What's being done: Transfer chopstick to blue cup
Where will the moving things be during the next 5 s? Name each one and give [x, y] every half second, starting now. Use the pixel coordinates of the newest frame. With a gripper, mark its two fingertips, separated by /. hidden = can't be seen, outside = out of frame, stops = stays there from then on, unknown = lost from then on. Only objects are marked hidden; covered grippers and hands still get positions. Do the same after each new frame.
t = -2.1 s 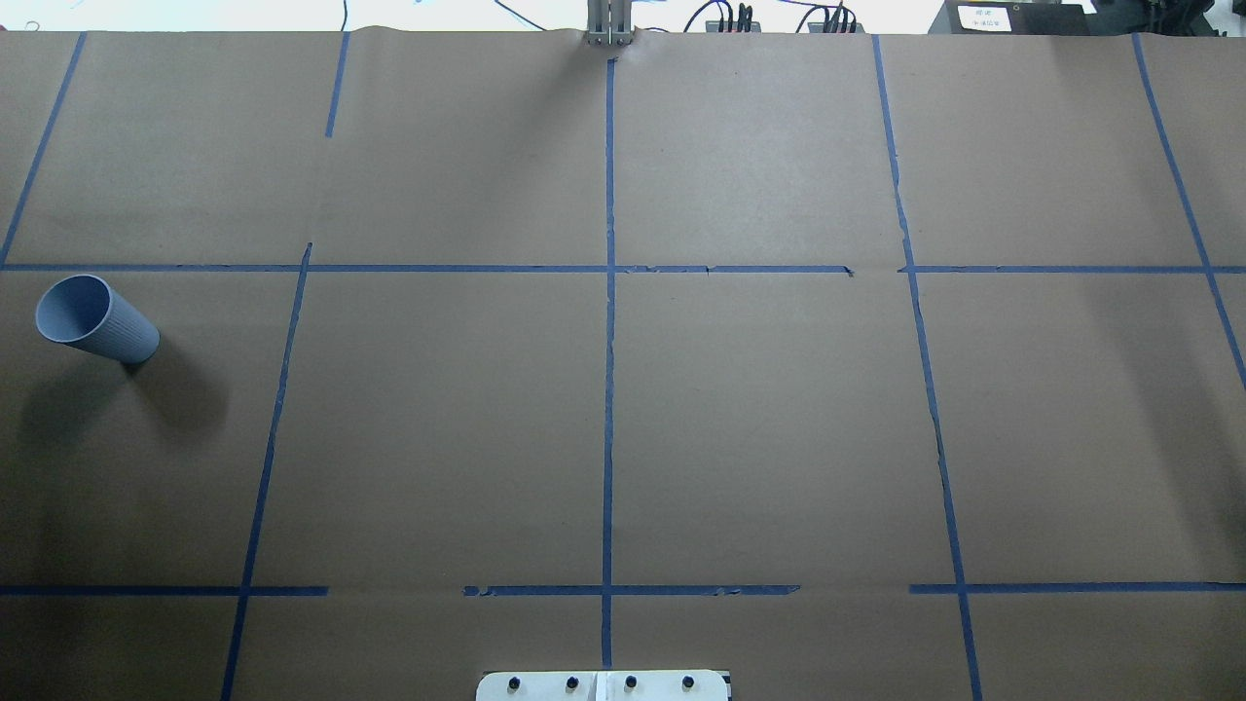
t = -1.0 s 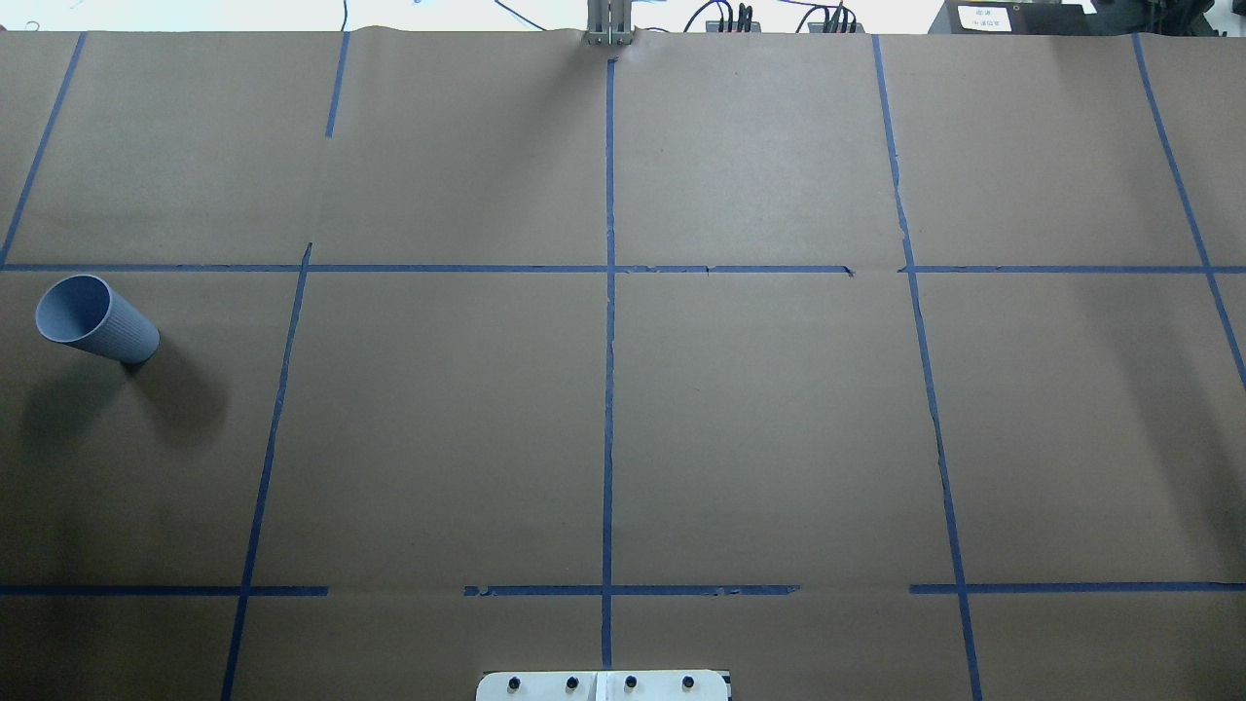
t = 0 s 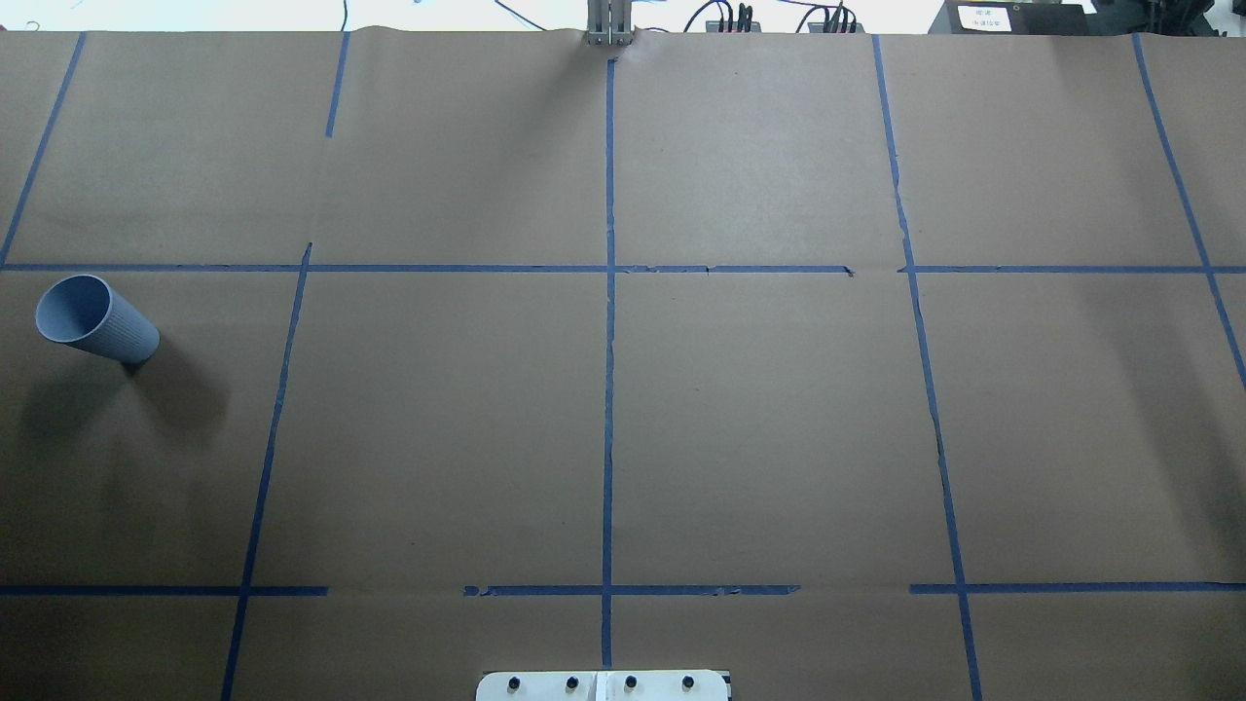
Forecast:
blue cup: [99, 319] [99, 319] [99, 319] [125, 298] [221, 274] [392, 282] [563, 291] [596, 310] [602, 321] stops
robot's left gripper: outside outside/[30, 286] [13, 307]/[79, 313] [71, 317]/[95, 319] [194, 250]/[197, 249] [426, 263]/[429, 262] [552, 298]/[555, 298] [571, 321]/[574, 321] [572, 327]/[577, 326] [526, 278]/[591, 268] [484, 229]/[560, 214]

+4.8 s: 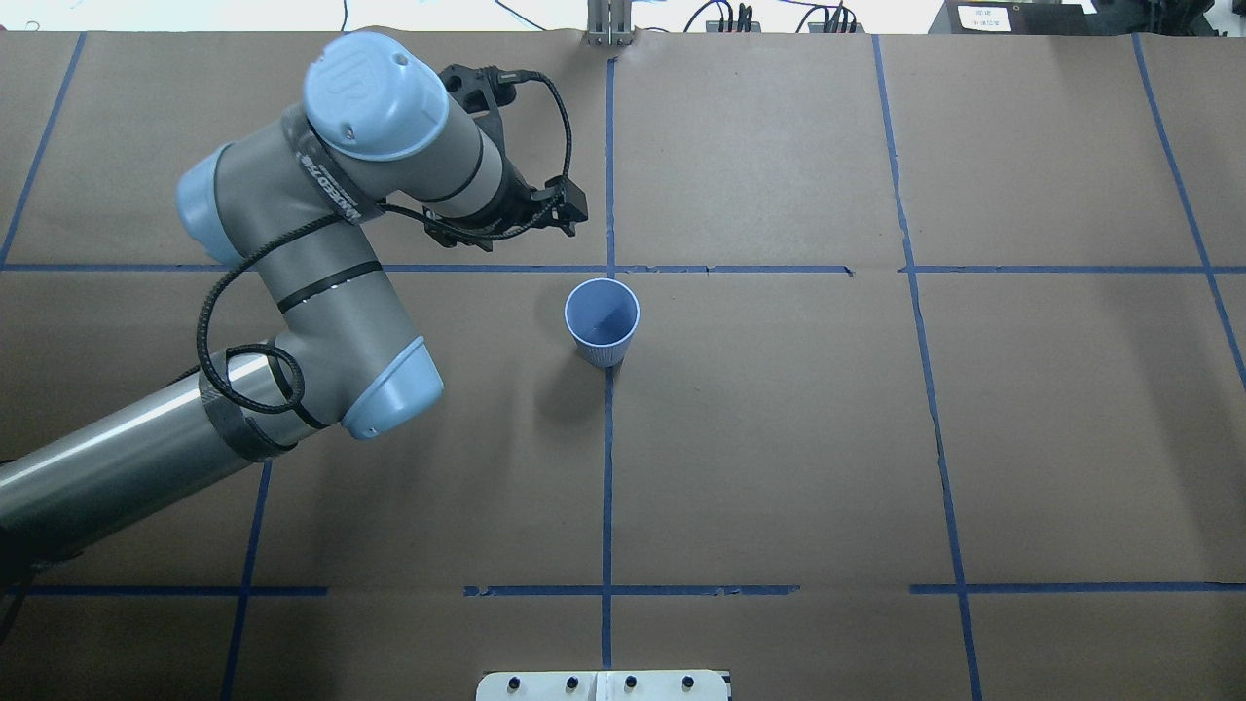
pink chopstick: hidden hidden hidden hidden hidden hidden hidden hidden hidden [857, 128] [691, 203]
robot's left gripper: [495, 243]/[569, 229] [483, 226]/[558, 211] [483, 225]/[558, 210] [483, 225]/[558, 209] [483, 225]/[558, 209] [480, 225]/[556, 210] [475, 228]/[551, 212] [476, 227]/[552, 211] [471, 224]/[547, 208] [448, 211]/[524, 194] [440, 206]/[515, 188]
robot's right gripper: outside outside outside outside outside outside outside outside outside [876, 48]/[882, 52] [720, 151]/[727, 154]

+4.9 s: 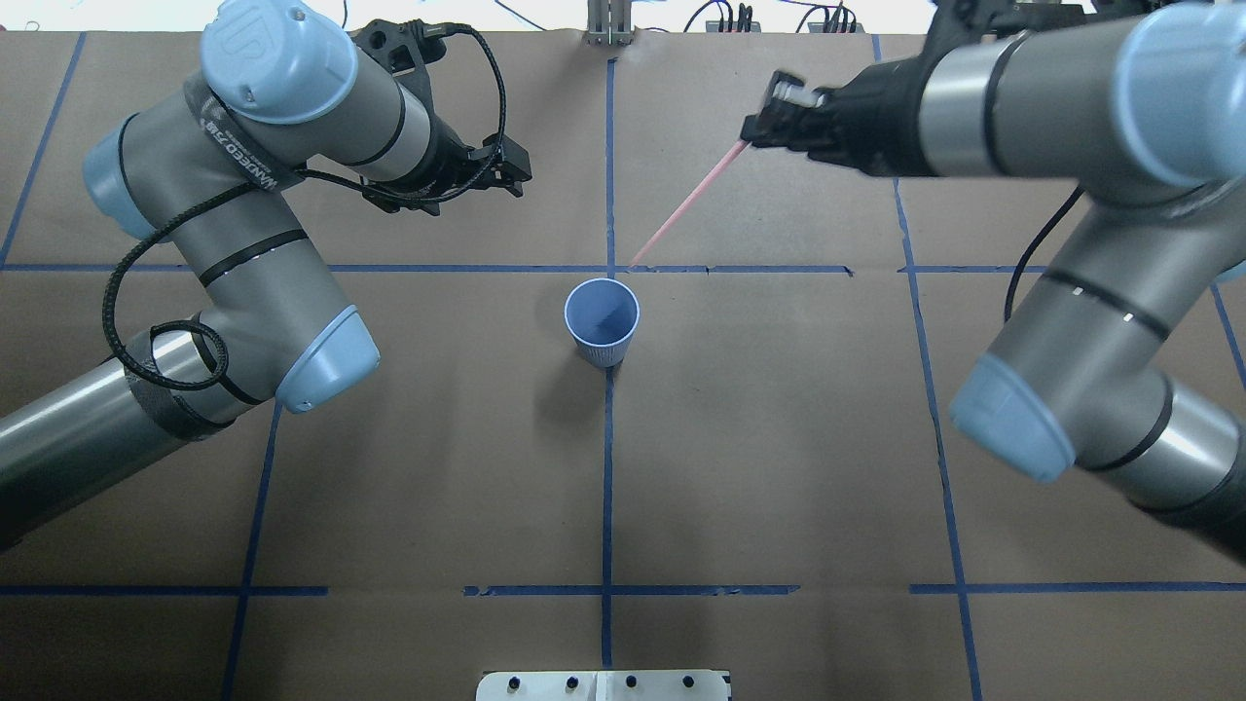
pink chopstick: [697, 193] [668, 237] [649, 282] [634, 287] stops
robot's left gripper: [440, 206]/[515, 188] [440, 205]/[515, 188] [440, 205]/[515, 187] [439, 205]/[514, 187] [360, 197]/[434, 184] [121, 165]/[195, 170] outside outside outside outside outside
robot's right gripper: [742, 131]/[748, 134] [685, 200]/[691, 203] [671, 251]/[678, 252] [631, 254]/[665, 258] [714, 218]/[798, 227] [988, 150]/[1069, 142] outside outside outside outside outside

